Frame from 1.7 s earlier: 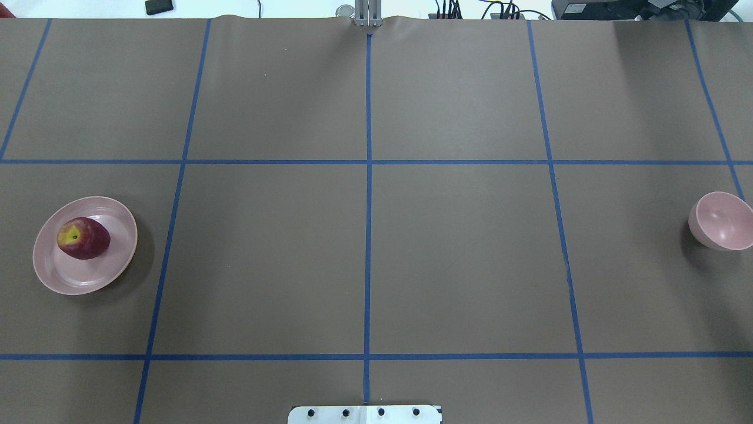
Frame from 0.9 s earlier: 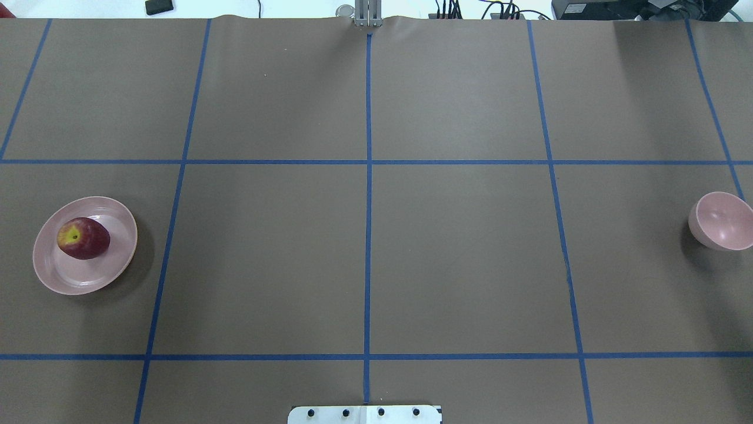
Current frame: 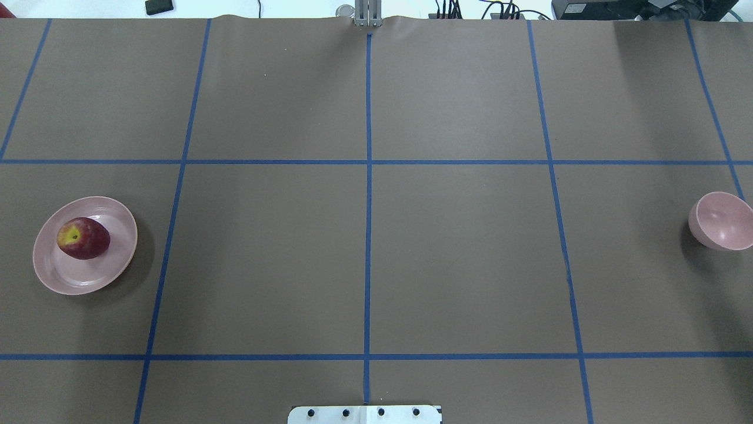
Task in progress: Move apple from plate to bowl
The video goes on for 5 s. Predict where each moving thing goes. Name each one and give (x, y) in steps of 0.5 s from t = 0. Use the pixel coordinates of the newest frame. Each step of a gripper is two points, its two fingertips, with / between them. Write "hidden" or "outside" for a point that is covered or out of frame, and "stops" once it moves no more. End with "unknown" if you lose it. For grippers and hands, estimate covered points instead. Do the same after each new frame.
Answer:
pink bowl: (721, 221) (721, 221) (721, 221) (721, 221) (721, 221) (721, 221) (711, 221) (663, 190) (548, 161) (393, 167) (360, 178)
robot's right gripper: outside outside outside (742, 212)/outside (732, 220)/outside (727, 224)/outside (729, 221)/(731, 220) (668, 179)/(670, 179) (520, 164)/(522, 164) (408, 177)/(410, 177) (386, 189)/(388, 189)

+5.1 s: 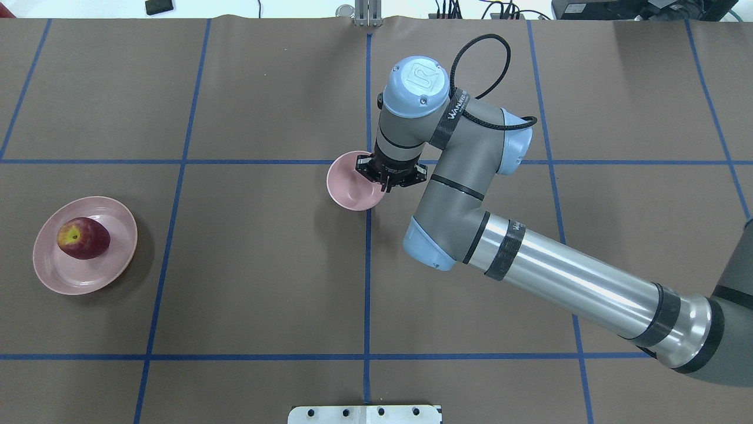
red apple: (84, 238) (84, 238) (84, 238) (84, 238) (84, 238) (84, 238) (84, 239) (144, 216) (262, 191) (358, 183) (369, 184)
robot's left gripper: outside outside (5, 204)/(53, 203) (44, 221)/(90, 222) (57, 228)/(102, 230) (61, 234)/(106, 236) (68, 240)/(107, 242) (102, 228)/(140, 228) (249, 186)/(289, 180) (346, 183)/(383, 178) (351, 184)/(387, 180)
robot's right gripper: (386, 189)/(388, 190) (374, 187)/(401, 191) (429, 174)/(473, 184) (485, 176)/(529, 180) (493, 174)/(537, 179) (493, 173)/(537, 178) (496, 171)/(540, 176) (577, 164)/(622, 167) (669, 163)/(713, 158) (678, 162)/(720, 157) (677, 162)/(719, 157)

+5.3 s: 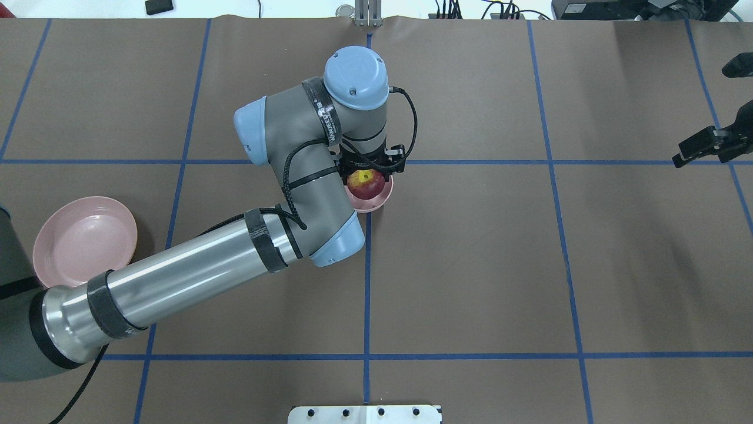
robot's left gripper: (346, 180)/(382, 177) (338, 182)/(380, 179) (311, 179)/(355, 176) (152, 158)/(199, 166) outside/(21, 168) outside outside outside outside outside outside
robot's right gripper: (677, 163)/(719, 159) (676, 163)/(718, 159) (673, 162)/(716, 157) (673, 159)/(716, 154) (680, 158)/(723, 153) (690, 155)/(734, 150) (699, 155)/(743, 151) (700, 157)/(745, 152) (701, 158)/(745, 154) (709, 157)/outside (716, 157)/outside

